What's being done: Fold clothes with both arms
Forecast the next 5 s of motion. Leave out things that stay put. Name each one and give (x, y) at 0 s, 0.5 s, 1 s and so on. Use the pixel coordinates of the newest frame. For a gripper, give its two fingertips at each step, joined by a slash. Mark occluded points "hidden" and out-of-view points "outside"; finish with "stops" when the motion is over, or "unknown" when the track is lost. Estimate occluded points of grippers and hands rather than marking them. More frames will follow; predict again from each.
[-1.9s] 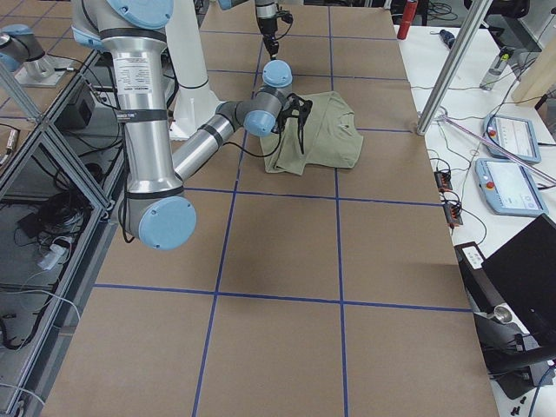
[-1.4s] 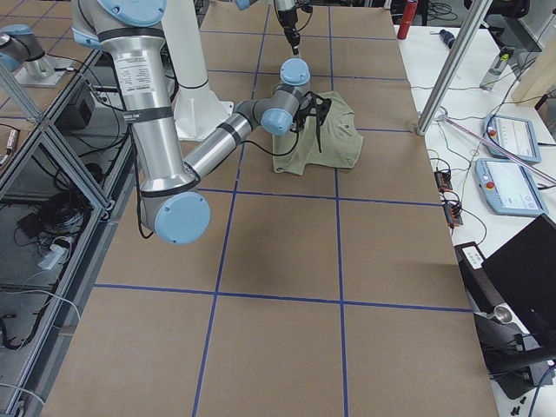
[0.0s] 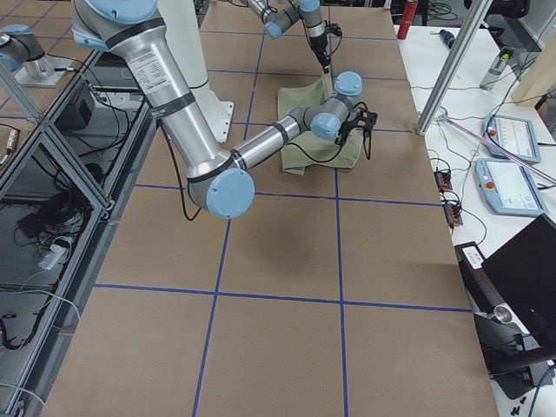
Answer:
olive green shirt: (320, 129) (320, 129) (320, 129) (320, 130) (320, 131) (320, 131) (320, 131) (320, 131) (320, 131) (318, 132) (311, 138)
robot's left gripper: (327, 75)/(327, 75) (334, 77)/(334, 77) (337, 82)/(338, 82) (338, 81)/(338, 82) (336, 72)/(343, 79) (336, 69)/(343, 76) stops
robot's right gripper: (345, 143)/(344, 143) (350, 143)/(350, 143) (351, 145)/(351, 146) (351, 144)/(349, 149) (352, 138)/(347, 154) (329, 144)/(323, 162) (307, 153)/(302, 170) (301, 154)/(296, 171) (296, 156)/(291, 172) (293, 162)/(291, 166) (284, 163)/(283, 164)

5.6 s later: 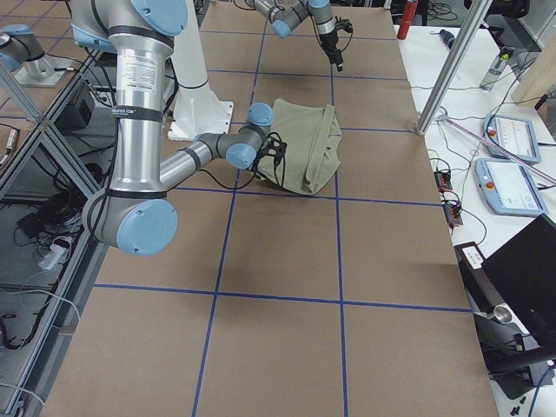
olive green shirt: (301, 146) (285, 152) (268, 158) (265, 159) (265, 159) (265, 159) (265, 159) (266, 158) (266, 157) (273, 152) (285, 144)
robot's left gripper: (333, 65)/(340, 72) (333, 66)/(340, 72) (331, 67)/(338, 74) (307, 80)/(312, 87) (273, 97)/(280, 104) (268, 105)/(276, 113) (268, 108)/(275, 115) (268, 111)/(273, 116) (270, 112)/(271, 113) (289, 105)/(289, 105) (311, 99)/(311, 100)
robot's right gripper: (252, 168)/(251, 169) (218, 169)/(218, 170) (215, 163)/(212, 170) (254, 140)/(247, 158) (280, 130)/(273, 149) (285, 130)/(277, 149) stops

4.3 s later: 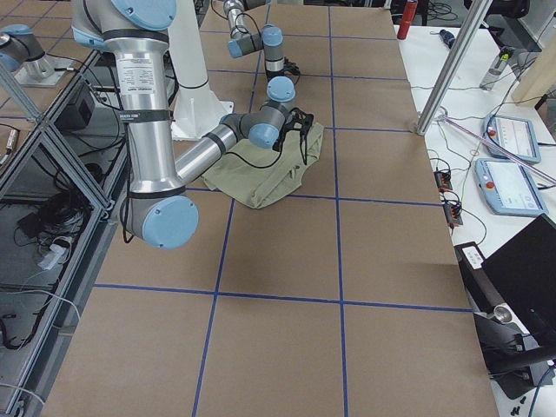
olive green shirt: (267, 156) (279, 147) (291, 141) (305, 137) (321, 133) (336, 129) stops
robot's left gripper: (278, 109)/(278, 110) (301, 100)/(301, 101) (321, 101)/(322, 101) (341, 98)/(341, 98) (362, 97)/(362, 98) (380, 100)/(381, 100) (386, 100)/(389, 102) (388, 89)/(395, 93) (366, 77)/(371, 82) (347, 64)/(350, 69) (339, 60)/(342, 65)
robot's right gripper: (288, 130)/(280, 149) (289, 129)/(281, 148) (289, 128)/(281, 148) (289, 128)/(281, 148) (290, 129)/(281, 149) (292, 130)/(283, 150) (292, 131)/(283, 150) (292, 130)/(284, 150) (289, 131)/(282, 149) (290, 122)/(287, 137) (290, 122)/(289, 135)

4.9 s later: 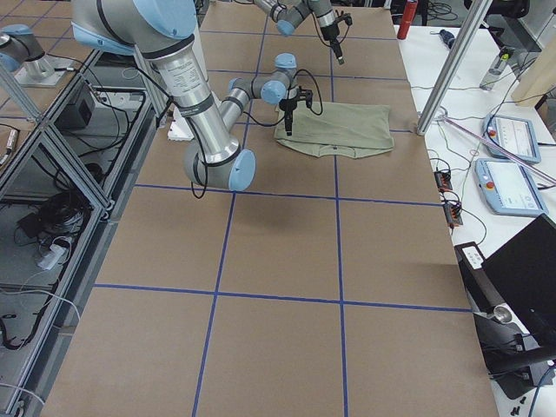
robot's right gripper: (290, 122)/(290, 135) (287, 127)/(287, 138) (286, 131)/(286, 142) (286, 134)/(287, 145) (288, 142)/(289, 152) (293, 148)/(296, 159) (305, 128)/(310, 142) (302, 126)/(306, 138) (303, 131)/(307, 142) stops

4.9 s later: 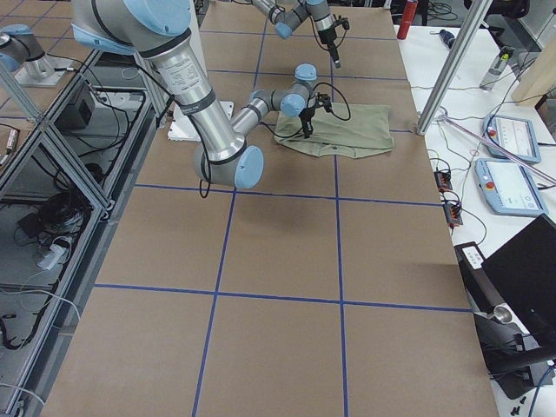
robot's right gripper: (306, 132)/(307, 138) (307, 132)/(309, 137) (305, 130)/(307, 136) (303, 132)/(305, 136) (305, 136)/(305, 136) (304, 137)/(304, 137) (298, 147)/(298, 147) (298, 145)/(301, 154) (311, 134)/(315, 149) (332, 130)/(337, 143) (344, 141)/(351, 153)

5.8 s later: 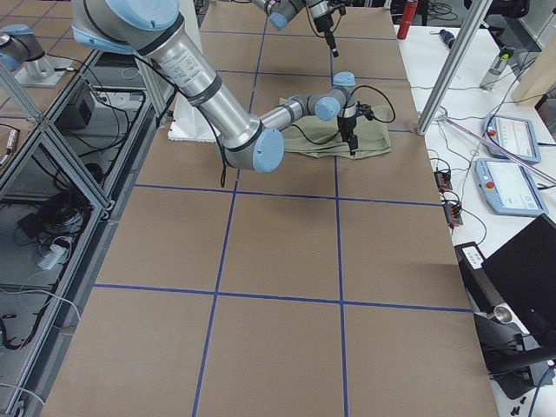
robot's right gripper: (345, 144)/(352, 155) (344, 144)/(352, 155) (349, 149)/(357, 160) (356, 162)/(365, 173) (363, 144)/(373, 155) (372, 131)/(380, 142) (371, 137)/(376, 144) (372, 144)/(373, 146) stops

